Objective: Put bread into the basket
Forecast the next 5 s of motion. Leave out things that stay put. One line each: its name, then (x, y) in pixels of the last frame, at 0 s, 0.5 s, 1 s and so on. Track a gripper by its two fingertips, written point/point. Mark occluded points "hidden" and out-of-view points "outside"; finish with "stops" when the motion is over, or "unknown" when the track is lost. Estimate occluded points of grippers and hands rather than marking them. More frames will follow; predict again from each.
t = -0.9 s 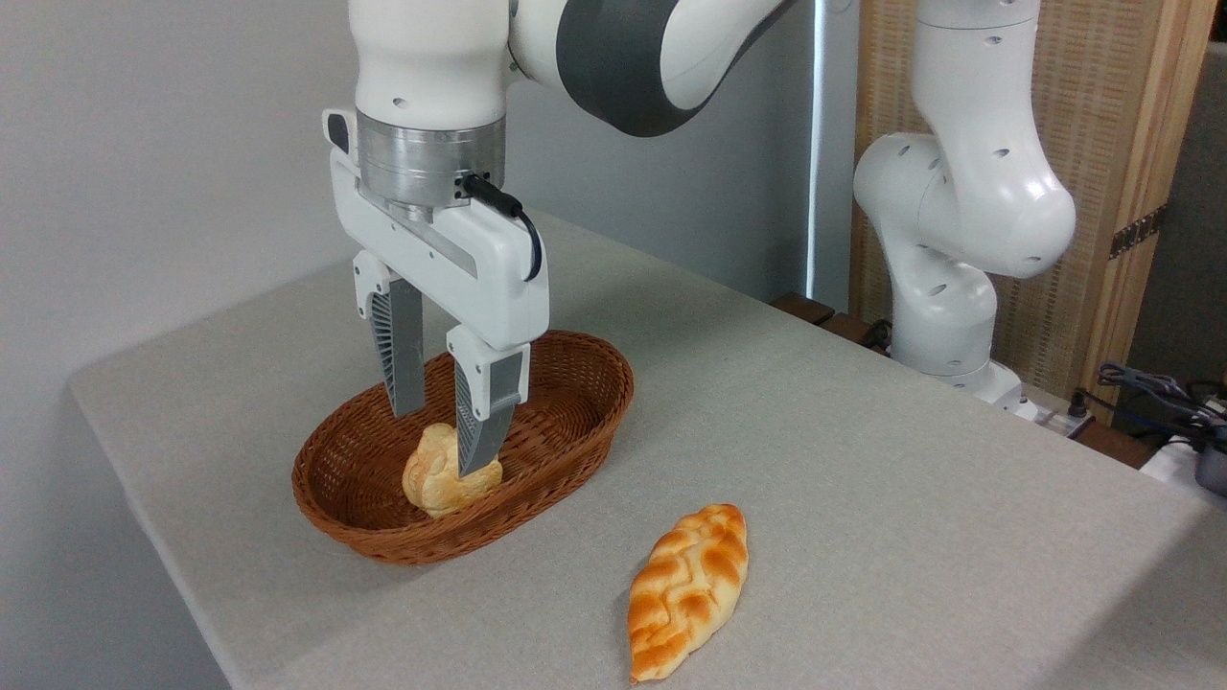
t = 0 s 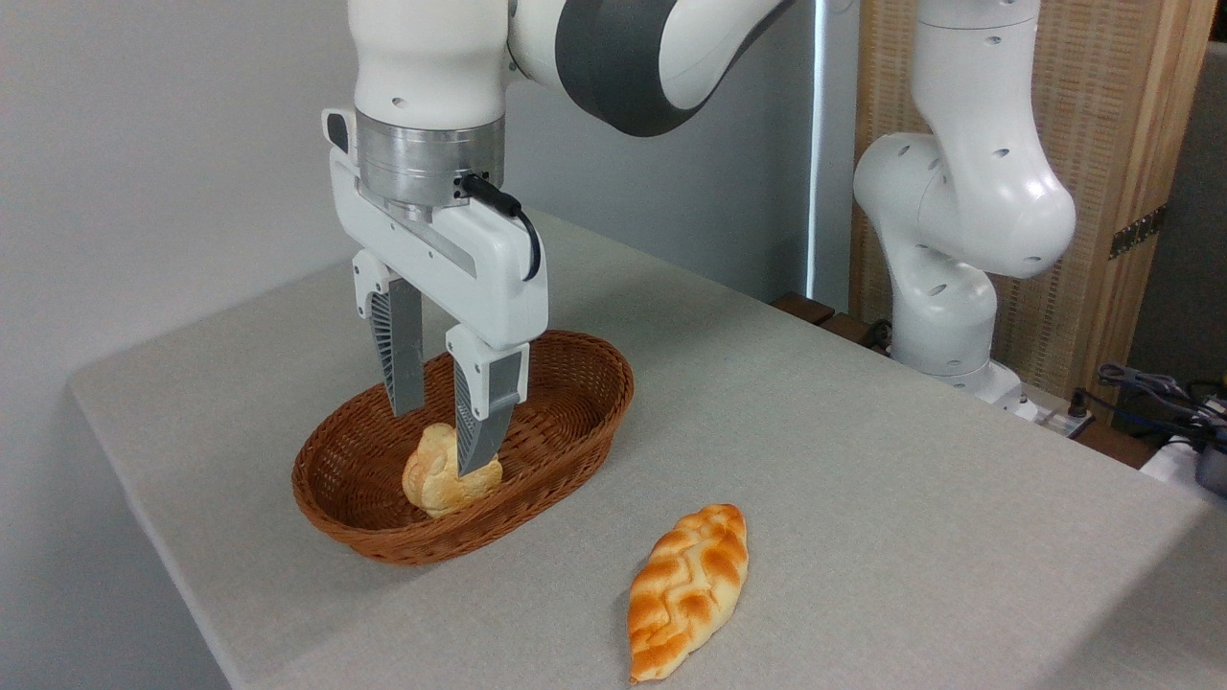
long braided bread: (686, 590) (686, 590) (686, 590) (686, 590) (684, 590) (675, 589) (662, 585) (648, 577) (640, 571) (631, 565) (583, 539)
robot gripper: (406, 412)/(472, 473) (403, 408)/(466, 470) (410, 406)/(475, 466) (502, 468)/(587, 527) (606, 535)/(699, 593) (624, 558)/(713, 615) (629, 571)/(714, 631) (617, 570)/(692, 627) (605, 566)/(663, 610) (594, 562)/(635, 592) (546, 512)/(577, 537)

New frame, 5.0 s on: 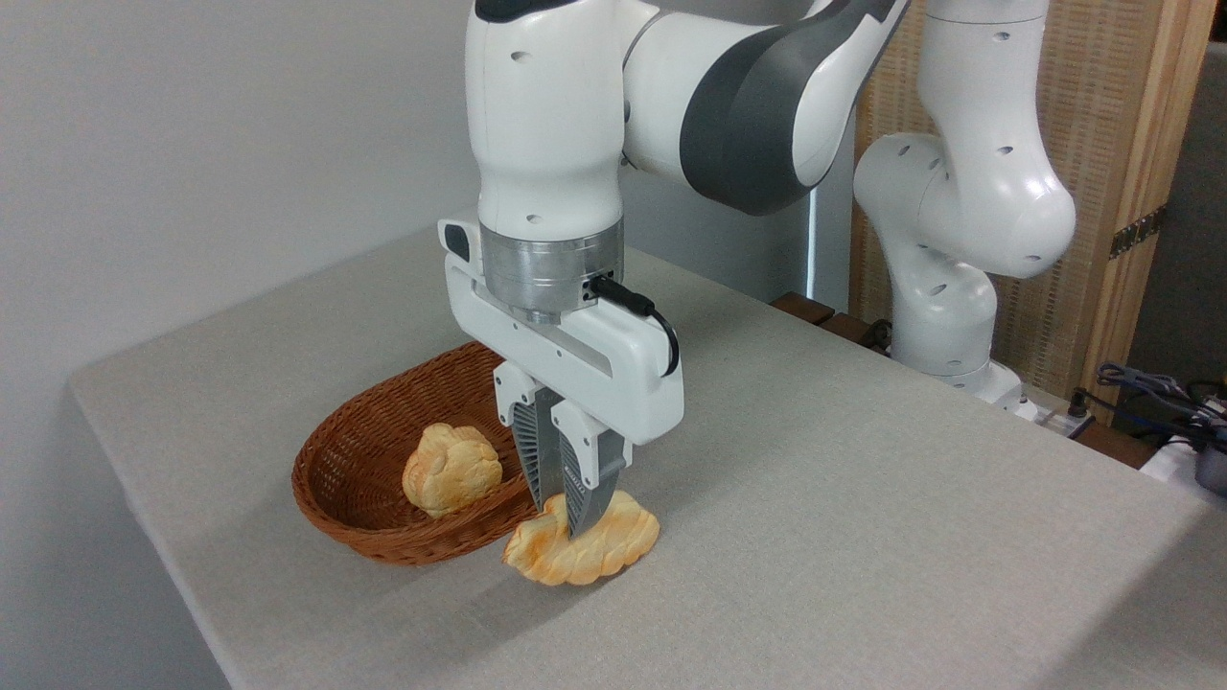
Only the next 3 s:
long braided bread: (583, 539) (581, 539) (541, 502) (482, 420) (459, 413) (446, 426) (433, 439)
robot gripper: (546, 512)/(577, 537) (545, 509)/(577, 533) (509, 457)/(542, 487) (456, 368)/(484, 400) (445, 347)/(474, 382) stops

